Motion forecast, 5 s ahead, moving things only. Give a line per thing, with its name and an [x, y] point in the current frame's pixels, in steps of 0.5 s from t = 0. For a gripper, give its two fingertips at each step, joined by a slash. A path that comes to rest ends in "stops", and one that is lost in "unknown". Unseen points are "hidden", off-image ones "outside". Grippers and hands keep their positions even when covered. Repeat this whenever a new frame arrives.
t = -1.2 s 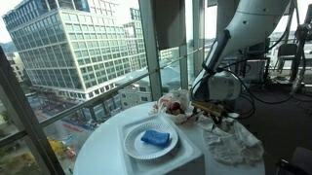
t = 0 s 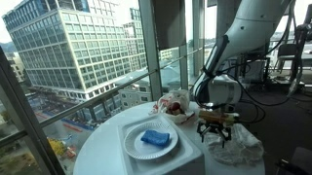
white cloth towel: [231, 140] [231, 140] [231, 141] [230, 141] [228, 143] [227, 147] [228, 152] stops
gripper: [223, 147]/[204, 142] [226, 151]/[207, 146] [227, 154]/[209, 148] [221, 154]/[212, 151] [216, 160]/[215, 160] [214, 168]/[214, 168] outside outside [231, 160]/[210, 157] [229, 142]/[210, 134] [223, 136]/[208, 128]

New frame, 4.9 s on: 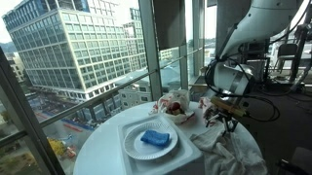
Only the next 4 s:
gripper: [223, 136]/[208, 128] [222, 136]/[208, 128] [220, 134]/[211, 130] [217, 132]/[211, 131] [214, 135]/[214, 135] [212, 131]/[211, 131] [206, 124]/[206, 123] [210, 127]/[204, 124] [229, 127]/[213, 123]

